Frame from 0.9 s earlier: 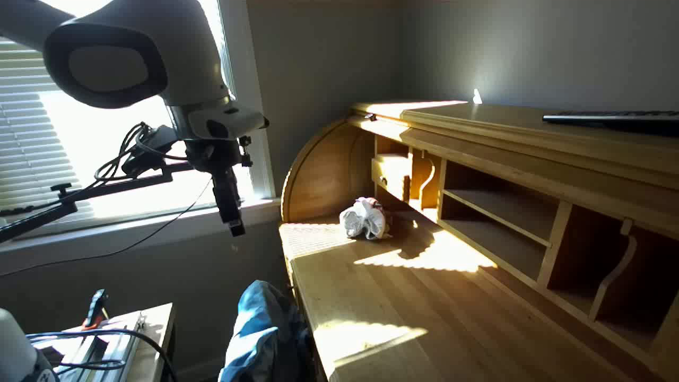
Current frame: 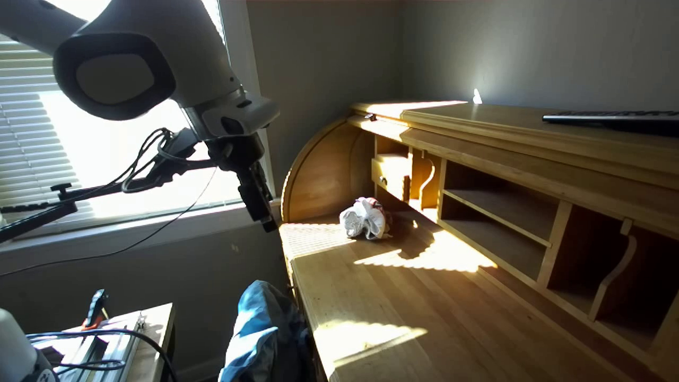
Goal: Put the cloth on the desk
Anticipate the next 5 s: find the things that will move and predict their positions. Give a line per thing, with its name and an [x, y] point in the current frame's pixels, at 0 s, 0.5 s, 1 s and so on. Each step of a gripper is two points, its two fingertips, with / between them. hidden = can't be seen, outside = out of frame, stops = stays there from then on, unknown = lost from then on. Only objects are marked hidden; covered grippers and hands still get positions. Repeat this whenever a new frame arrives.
blue cloth: [265, 343] [265, 343] [265, 343] [265, 343] [265, 343] [265, 343] [262, 342] [249, 326] [256, 284] [309, 249] [379, 239]
gripper: [272, 228]/[268, 202] [270, 287]/[272, 255] [255, 327]/[262, 293] [254, 341]/[259, 307] [253, 341]/[256, 316] [251, 328]/[252, 322] [251, 317]/[251, 317] [237, 268]/[237, 267] [258, 199]/[259, 199] [313, 156]/[313, 156] [370, 121]/[371, 121]

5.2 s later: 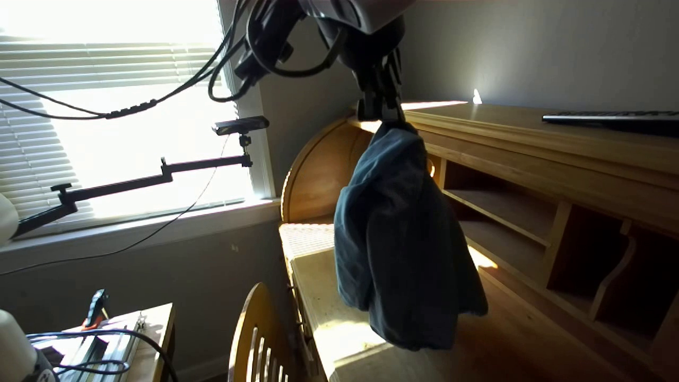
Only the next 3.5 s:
blue cloth: [405, 244] [433, 304] [439, 331] [443, 342] [442, 343] [441, 345] [437, 341] [437, 341]
gripper: [398, 128]/[398, 127] [459, 193]/[459, 193] [440, 267]/[440, 267] [430, 309]/[431, 308] [420, 342]/[421, 341] [417, 343]/[424, 338] [364, 326]/[393, 309] [304, 304]/[343, 282]

